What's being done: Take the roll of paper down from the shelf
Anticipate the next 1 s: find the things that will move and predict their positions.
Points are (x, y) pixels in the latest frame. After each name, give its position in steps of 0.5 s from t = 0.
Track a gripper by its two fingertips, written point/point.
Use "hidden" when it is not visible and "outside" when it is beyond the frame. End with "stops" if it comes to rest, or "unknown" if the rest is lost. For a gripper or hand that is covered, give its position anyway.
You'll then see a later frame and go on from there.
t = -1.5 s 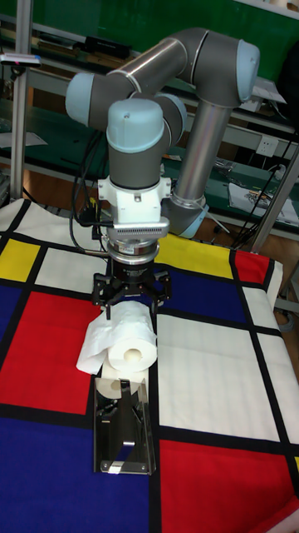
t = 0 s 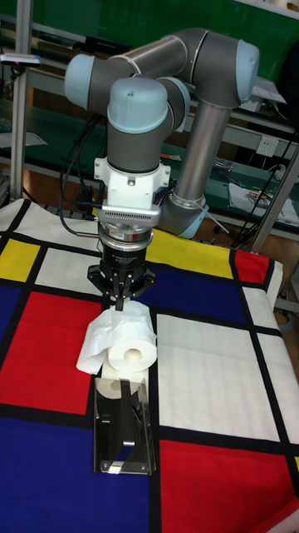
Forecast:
black two-finger gripper: (117, 310)/(121, 310) (110, 309)/(114, 310) (102, 309)/(106, 310)

